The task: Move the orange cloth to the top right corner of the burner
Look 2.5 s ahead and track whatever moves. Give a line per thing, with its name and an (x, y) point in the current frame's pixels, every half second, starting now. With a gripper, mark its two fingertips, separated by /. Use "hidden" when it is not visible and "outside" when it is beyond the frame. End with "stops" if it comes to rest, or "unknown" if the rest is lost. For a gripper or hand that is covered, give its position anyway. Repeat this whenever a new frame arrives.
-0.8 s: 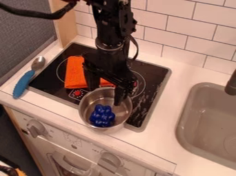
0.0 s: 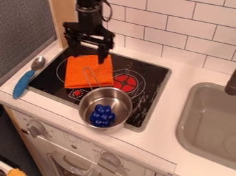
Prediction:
orange cloth: (89, 72) (89, 72) (89, 72) (113, 71) (152, 83) (153, 83)
black robot gripper: (75, 56)/(101, 64) (70, 61)/(95, 64) (73, 69)/(96, 72) (99, 67)/(121, 71) (138, 75)/(160, 83) (139, 73)/(161, 82)

